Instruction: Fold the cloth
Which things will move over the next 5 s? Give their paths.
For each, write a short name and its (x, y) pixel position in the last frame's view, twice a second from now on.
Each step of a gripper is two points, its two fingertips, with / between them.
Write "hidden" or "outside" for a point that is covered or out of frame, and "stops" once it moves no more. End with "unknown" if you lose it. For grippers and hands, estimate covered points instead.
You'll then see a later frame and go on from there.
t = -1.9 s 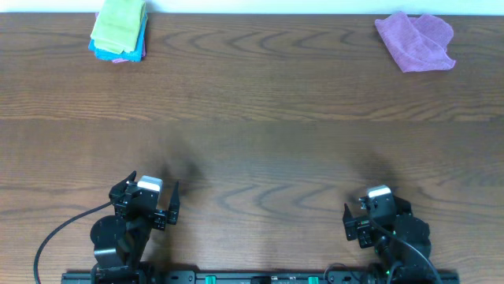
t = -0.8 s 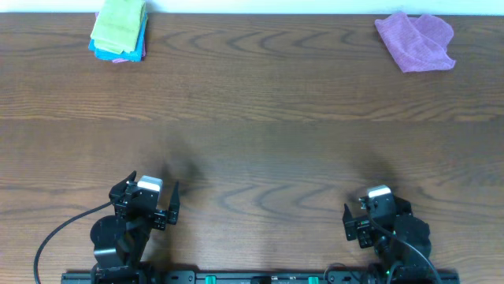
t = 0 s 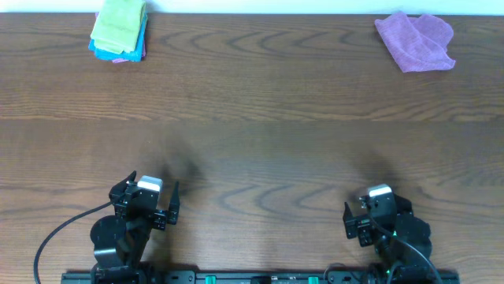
purple cloth: (415, 43) (415, 43) (415, 43) (415, 43) (415, 43) (415, 43) (415, 43) (413, 43) (404, 42) (317, 79) (240, 143)
robot's right gripper: (347, 203)/(387, 192) (360, 139)/(404, 139) (378, 49)/(420, 57) (402, 36)/(441, 42) (432, 50)/(462, 59) (427, 59)/(449, 67) (428, 61)/(442, 67) (428, 67)/(434, 70) (427, 49)/(427, 49) (300, 46)/(314, 42) (276, 87)/(314, 71)

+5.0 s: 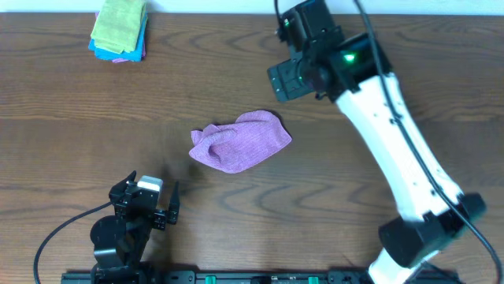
purple cloth: (240, 143) (240, 143) (240, 143) (240, 144) (286, 83) (290, 105) (287, 121) (287, 121) (288, 121) (289, 123) (285, 121)
robot's right gripper: (276, 87)/(314, 71) (270, 124)/(297, 109) (272, 138)/(288, 125) (277, 134)/(277, 134) (306, 49)/(306, 49) (230, 119)/(247, 101) (293, 121)/(310, 116) (279, 138)/(295, 132) (266, 131)/(280, 124) (276, 133)/(276, 133) (255, 113)/(255, 113)

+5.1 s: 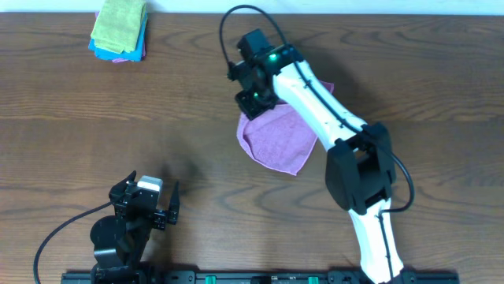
robot's left gripper: (137, 173)/(176, 183) (137, 173)/(176, 183) (137, 173)/(176, 183) (131, 159)/(173, 170) (161, 99)/(198, 122) (245, 63)/(266, 92) (296, 93)/(308, 127) (301, 85)/(318, 114) (280, 73)/(302, 98) (279, 88)/(301, 111) (283, 91)/(306, 114)
robot's right gripper: (246, 112)/(246, 112) (240, 126)/(267, 106) (290, 120)/(330, 98) (314, 175)/(353, 153) (326, 179)/(370, 165) (341, 185)/(389, 179) (360, 218)/(410, 212) (363, 226)/(412, 219) (359, 218)/(409, 213) (356, 218)/(404, 212) (356, 214)/(405, 209)

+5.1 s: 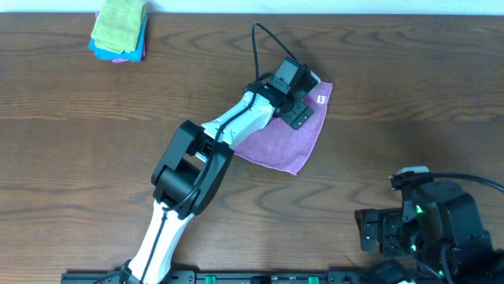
purple cloth: (279, 122) (279, 122) (279, 122) (277, 119) (276, 118) (276, 118) (276, 118) (272, 116) (268, 114) (259, 110) (258, 109)
robot's left gripper: (282, 91)/(305, 114) (275, 88)/(298, 110) (259, 77)/(283, 98) (216, 61)/(243, 79) (198, 62)/(227, 77) (240, 61)/(260, 65) (241, 72)/(255, 74) (245, 71)/(251, 72) (246, 73)/(247, 73) (214, 59)/(215, 59) (197, 71)/(227, 72)
robot's right gripper: (357, 214)/(405, 209) (357, 211)/(406, 207) (357, 210)/(407, 206) (359, 203)/(409, 199) (347, 180)/(396, 177) (347, 179)/(395, 176) (346, 178)/(395, 175) (346, 176)/(394, 173) (346, 176)/(393, 173) (352, 171)/(378, 169) (315, 138)/(351, 132)

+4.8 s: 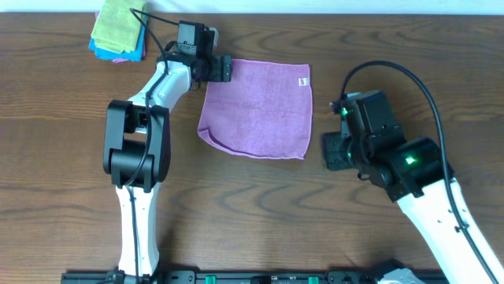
robot's left gripper: (201, 68)/(230, 69) (186, 77)/(219, 80) (192, 119)/(217, 115) (198, 128)/(223, 122) (188, 137)/(213, 128) (206, 146)/(224, 138) (206, 148)/(217, 142) (205, 142)/(206, 141) (206, 139)/(206, 138) (207, 134)/(207, 134) (207, 134)/(208, 134)
robot's right gripper: (321, 145)/(349, 141) (343, 125)/(376, 124) (321, 151)/(340, 157) (317, 149)/(334, 156) (319, 142)/(336, 150) (320, 146)/(338, 153) (320, 149)/(340, 156) (320, 152)/(338, 158) (301, 147)/(311, 156) (294, 152)/(306, 163) (292, 151)/(305, 161)

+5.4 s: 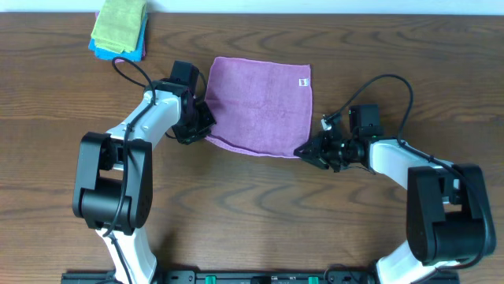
purple cloth: (257, 108) (259, 96) (261, 86) (263, 81) stops
robot's left gripper: (207, 134)/(208, 134) (209, 119)/(209, 119) (214, 65)/(215, 65) (214, 50)/(214, 50) (213, 66)/(214, 66) (198, 77)/(218, 66) (209, 39)/(211, 39) (213, 62)/(213, 62) (222, 76)/(222, 76) (220, 84)/(221, 84) (220, 84)/(221, 84)
robot's right gripper: (295, 154)/(298, 156) (294, 142)/(294, 142) (307, 106)/(307, 106) (309, 72)/(309, 72) (308, 84)/(308, 84) (304, 82)/(319, 92) (315, 56)/(316, 56) (310, 72)/(310, 72) (312, 76)/(316, 77) (321, 75)/(342, 80) (317, 75)/(329, 87)

